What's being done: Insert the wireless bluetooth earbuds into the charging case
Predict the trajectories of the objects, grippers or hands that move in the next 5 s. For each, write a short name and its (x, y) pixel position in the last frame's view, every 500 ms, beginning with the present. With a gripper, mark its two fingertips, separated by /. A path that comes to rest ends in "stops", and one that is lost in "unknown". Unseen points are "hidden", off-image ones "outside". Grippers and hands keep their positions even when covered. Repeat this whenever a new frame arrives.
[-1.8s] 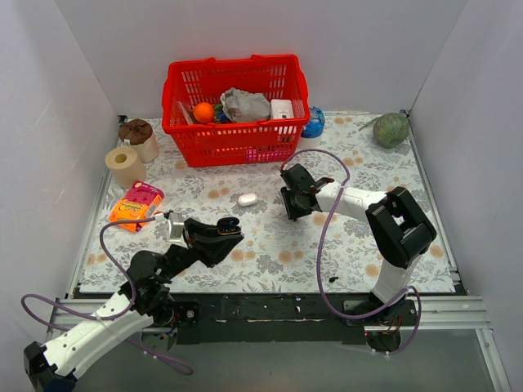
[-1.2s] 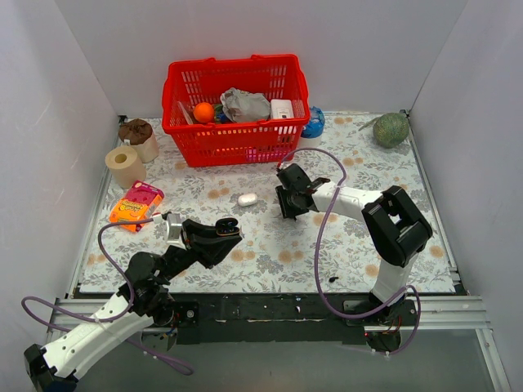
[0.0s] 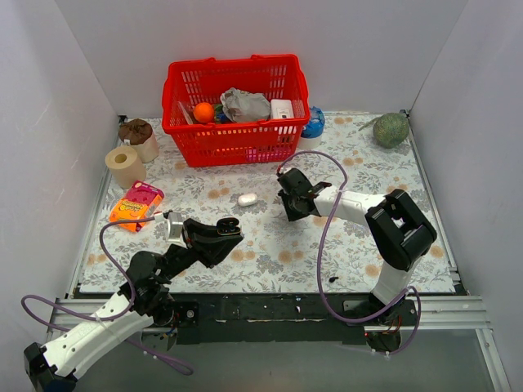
black charging case: (229, 226) (229, 226) (228, 225) (227, 226) (226, 227) (226, 227) (226, 227) (226, 227) (226, 224) (235, 206) (248, 186)
robot's left gripper: (239, 229)/(242, 235) (239, 229)/(242, 235) (238, 227)/(241, 234) (237, 228)/(240, 234) (237, 229)/(240, 235) (237, 229)/(240, 235) (236, 229)/(239, 235) (236, 230)/(239, 236) (236, 226)/(239, 233) (251, 198)/(255, 205) (267, 177)/(271, 186)
robot's right gripper: (291, 217)/(294, 216) (297, 218)/(297, 218) (288, 210)/(296, 207) (267, 228)/(281, 220) (264, 228)/(274, 217) (262, 229)/(270, 218) (263, 228)/(268, 221) (264, 226)/(266, 222) (263, 198)/(267, 195) (263, 170)/(266, 165) (269, 172)/(272, 166)

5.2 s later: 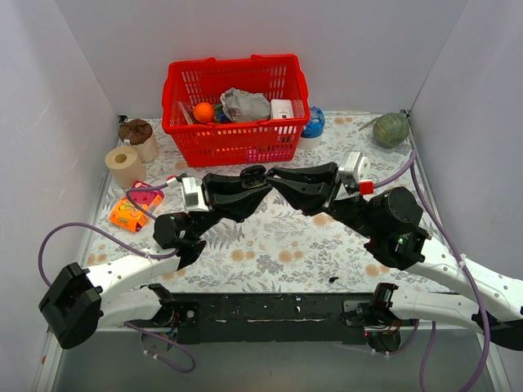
black charging case: (253, 176) (254, 176) (256, 176) (257, 176) (258, 176) (259, 176) (258, 176) (252, 179) (231, 204) (223, 217) (221, 221)
robot's left gripper: (267, 176)/(270, 185) (268, 177)/(271, 187) (270, 176)/(273, 185) (270, 177)/(273, 186) (271, 177)/(274, 186) (272, 177)/(275, 187) (271, 177)/(274, 186) (267, 177)/(271, 187) (247, 203)/(250, 213) (235, 218)/(237, 227) (235, 221)/(237, 230)
robot's right gripper: (268, 175)/(271, 169) (266, 177)/(269, 171) (263, 177)/(266, 171) (264, 176)/(267, 170) (264, 176)/(267, 171) (265, 175)/(269, 170) (263, 179)/(274, 165) (282, 184)/(305, 157) (297, 223)/(323, 215) (330, 271)/(330, 271) (340, 286)/(340, 286)

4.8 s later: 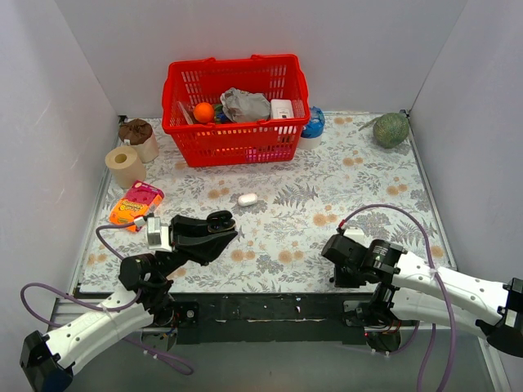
black charging case: (221, 220) (221, 221) (222, 221) (223, 221) (224, 220) (226, 220) (226, 221) (226, 222) (225, 222) (227, 220) (241, 199)
black earbud: (333, 279) hidden hidden hidden hidden (324, 256) (324, 256) (324, 256) (324, 256) hidden hidden
robot's left gripper: (234, 221)/(236, 230) (235, 221)/(237, 230) (235, 222)/(237, 231) (236, 222)/(238, 231) (239, 221)/(241, 229) (239, 221)/(241, 229) (238, 222)/(240, 230) (238, 222)/(240, 230) (238, 223)/(240, 231) (238, 223)/(240, 231) (250, 201)/(253, 209)
robot's right gripper: (338, 284)/(338, 284) (336, 282)/(336, 282) (333, 281)/(333, 281) (330, 268)/(330, 268) (316, 257)/(325, 257) (312, 248)/(328, 247) (317, 248)/(332, 248) (319, 252)/(329, 252) (322, 251)/(325, 251) (316, 239)/(319, 238) (293, 171)/(297, 169)

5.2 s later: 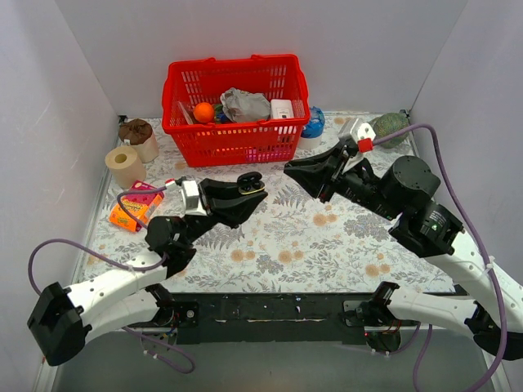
black charging case: (251, 183) (270, 170) (272, 170) (273, 171) (274, 171) (276, 168) (278, 166) (277, 164) (276, 163) (274, 164) (272, 166)
robot's left gripper: (262, 183)/(266, 192) (282, 170)/(286, 179) (285, 171)/(288, 180) (285, 172)/(289, 181) (286, 172)/(289, 181) (288, 170)/(291, 178) (290, 168)/(293, 176) (289, 167)/(293, 175) (287, 165)/(290, 173) (284, 164)/(288, 172) (282, 166)/(285, 175)
robot's right gripper: (285, 166)/(288, 163) (277, 178)/(279, 173) (274, 174)/(276, 169) (267, 171)/(269, 166) (266, 171)/(268, 166) (267, 167)/(270, 163) (269, 165)/(272, 161) (269, 166)/(273, 160) (266, 171)/(289, 145) (284, 154)/(311, 128) (286, 155)/(286, 155)

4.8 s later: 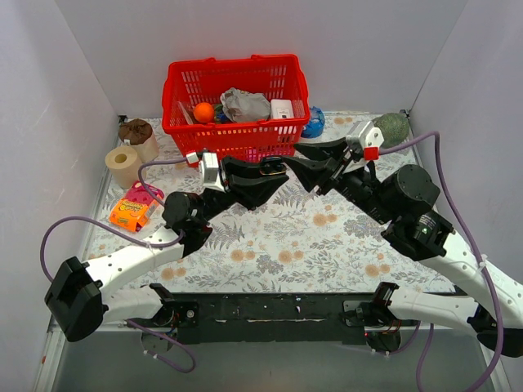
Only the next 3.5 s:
black charging case: (273, 166) (271, 166) (270, 166) (270, 166) (269, 174) (268, 182) stops
robot's left gripper: (284, 167)/(287, 175) (282, 167)/(285, 175) (282, 167)/(286, 176) (282, 169)/(286, 177) (279, 170)/(282, 178) (279, 184)/(282, 193) (275, 189)/(278, 199) (274, 185)/(278, 193)
robot's right gripper: (284, 155)/(294, 144) (276, 164)/(276, 164) (271, 172)/(271, 172) (269, 169)/(269, 169) (278, 164)/(278, 164) (279, 154)/(286, 147) (265, 173)/(268, 169) (283, 174)/(287, 171)

